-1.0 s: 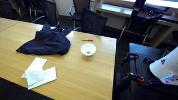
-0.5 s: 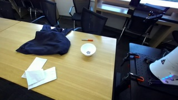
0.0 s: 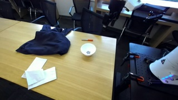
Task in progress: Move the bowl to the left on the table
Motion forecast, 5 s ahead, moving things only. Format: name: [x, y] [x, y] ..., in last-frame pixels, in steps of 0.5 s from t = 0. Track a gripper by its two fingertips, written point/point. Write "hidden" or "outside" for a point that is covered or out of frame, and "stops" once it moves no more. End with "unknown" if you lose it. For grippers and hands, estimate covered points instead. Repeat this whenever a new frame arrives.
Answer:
white bowl with flower pattern: [88, 50] [88, 50] [88, 50] [88, 50] [88, 49] [86, 49] [86, 56] [87, 64] [88, 69] stops
gripper: [111, 26]/[104, 30] [104, 39]/[98, 43] [103, 38]/[97, 42] [97, 43]/[91, 46] [93, 46]/[90, 48] [90, 48]/[89, 48] [88, 51]/[87, 51] [87, 60]/[87, 61] [87, 65]/[87, 65] [86, 59]/[87, 64] [93, 45]/[93, 53]

